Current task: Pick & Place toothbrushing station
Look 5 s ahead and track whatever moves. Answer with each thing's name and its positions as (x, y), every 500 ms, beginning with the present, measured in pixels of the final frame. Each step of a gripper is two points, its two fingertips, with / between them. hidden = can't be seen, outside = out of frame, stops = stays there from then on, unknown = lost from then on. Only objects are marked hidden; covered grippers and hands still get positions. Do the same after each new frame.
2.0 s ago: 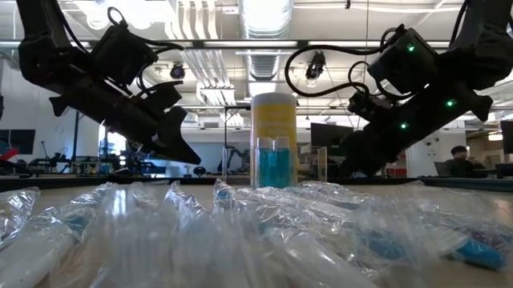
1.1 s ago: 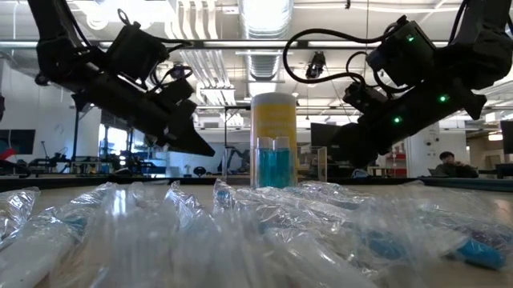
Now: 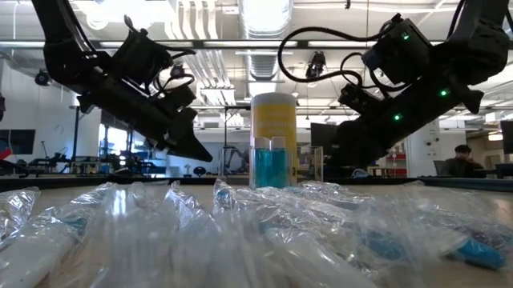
wrapped teal toothbrush: (375, 199) (375, 199) (375, 199) (375, 199) (375, 199) (375, 199) (380, 199) (386, 198) (388, 197) (391, 192) (372, 149)
robot's left gripper: (212, 159)/(212, 159) (196, 130)/(196, 130) (143, 87)/(142, 86) (127, 98)/(126, 97) (123, 102)/(122, 101) (125, 98)/(124, 97) (123, 102)/(122, 102) stops
robot's right gripper: (327, 165)/(327, 165) (340, 151)/(341, 151) (363, 106)/(363, 107) (412, 118)/(413, 121) (386, 147)/(401, 159) (347, 193)/(365, 197) (337, 201)/(359, 209) (346, 165)/(359, 175) (347, 196)/(362, 200) (365, 206)/(369, 207) (346, 152)/(347, 152)

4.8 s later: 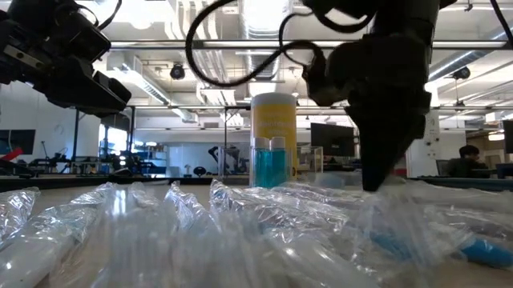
wrapped teal toothbrush: (393, 190) (340, 88) (280, 40) (272, 41) (267, 42) (261, 45) (264, 48) (226, 51) (188, 54) (175, 71) (193, 71)
robot's left gripper: (122, 103)/(121, 102) (131, 79)/(130, 79) (159, 49)/(148, 40) (209, 43)/(201, 26) (252, 21)/(250, 3) (257, 38)/(260, 24) (261, 25)/(261, 20) (249, 23)/(249, 21) (186, 41)/(186, 40) (172, 54)/(172, 53) (190, 54)/(190, 53)
robot's right gripper: (365, 190)/(365, 190) (311, 60)/(311, 60) outside (274, 15)/(274, 15) (268, 8)/(268, 8) (260, 7)/(260, 7) (259, 8)/(259, 8) (260, 9)/(261, 11) (261, 5)/(262, 9) (309, 26)/(309, 26) (378, 23)/(377, 23)

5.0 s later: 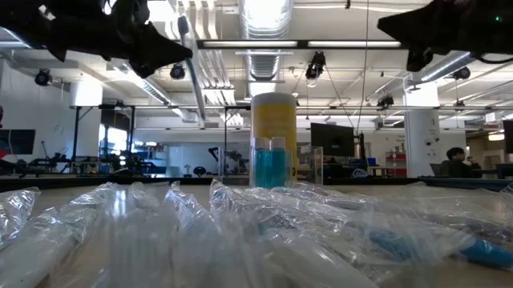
wrapped teal toothbrush: (193, 71) (223, 90) (225, 102) (228, 113) (230, 125) (232, 142) (233, 149) stops
robot's left gripper: (190, 54)/(190, 53) (221, 81)/(221, 80) (232, 110)/(232, 109) (237, 128)/(237, 128) (228, 100)/(231, 95) (213, 72)/(215, 60) (148, 37)/(148, 36) (134, 55)/(134, 55) (144, 80)/(144, 79) (144, 80)/(144, 80) (141, 94)/(141, 94)
robot's right gripper: (378, 23)/(377, 23) (369, 43)/(369, 43) (370, 37)/(370, 37) (367, 38)/(367, 38) (367, 40)/(367, 40) (368, 41)/(367, 41) (370, 54)/(370, 54) (355, 37)/(355, 37) (365, 66)/(364, 66) (378, 137)/(378, 141) (328, 157)/(336, 163)

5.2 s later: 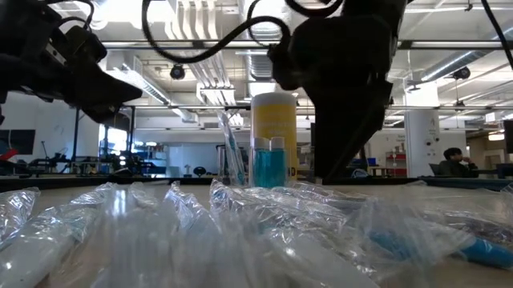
wrapped purple toothbrush: (397, 214) (394, 213) (384, 132) (374, 52) (388, 24) (412, 42) (398, 42) (366, 39) (336, 78) (307, 117) (305, 140)
robot's right gripper: (318, 175)/(327, 179) (344, 231)/(347, 222) (352, 206)/(351, 206) (325, 43)/(324, 43) outside (401, 19)/(401, 20) (406, 6)/(405, 6) outside (319, 44)/(319, 44) (305, 93)/(305, 93) (303, 117)/(303, 117)

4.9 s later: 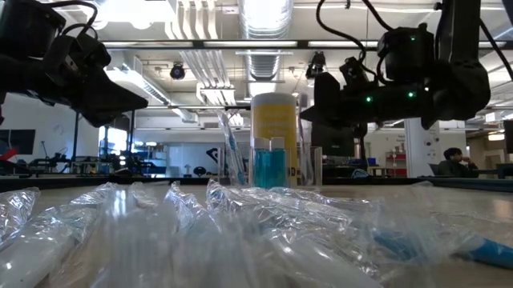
wrapped purple toothbrush: (305, 140) (306, 142) (292, 149) stops
robot's left gripper: (145, 101)/(144, 101) (145, 102)/(144, 101) (145, 102)/(144, 102) (145, 102)/(145, 102) (145, 100)/(145, 100) (145, 100)/(145, 100) (140, 92)/(140, 92) (139, 90)/(139, 89) stops
robot's right gripper: (302, 115)/(302, 115) (303, 121)/(304, 121) (303, 102)/(310, 106) (348, 12)/(347, 18) (387, 32)/(385, 35) (353, 37)/(352, 39) (325, 46)/(325, 49) (311, 129)/(320, 139) (299, 194)/(323, 191) (340, 197)/(358, 188) (312, 160)/(336, 163)

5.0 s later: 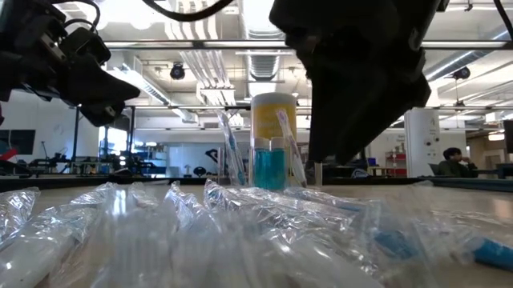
wrapped blue and white toothbrush: (427, 233) (429, 230) (429, 208) (380, 123) (347, 84) (317, 55) (293, 42) (275, 50) (256, 59) (249, 60) (250, 59)
robot's left gripper: (136, 90)/(136, 89) (135, 90)/(134, 89) (135, 89)/(135, 88) (135, 89)/(135, 88) (138, 89)/(137, 88) (142, 68)/(141, 66) (172, 58)/(166, 48) (198, 52)/(192, 37) (246, 48)/(241, 23) (255, 42)/(252, 19) (256, 53)/(254, 36)
robot's right gripper: (312, 160)/(336, 163) (328, 225)/(347, 216) (362, 236)/(362, 235) (343, 111)/(343, 111) outside (326, 8)/(326, 9) (266, 27)/(266, 27) (251, 32)/(251, 32) (251, 38)/(251, 39) (252, 39)/(252, 40) (254, 32)/(254, 32)

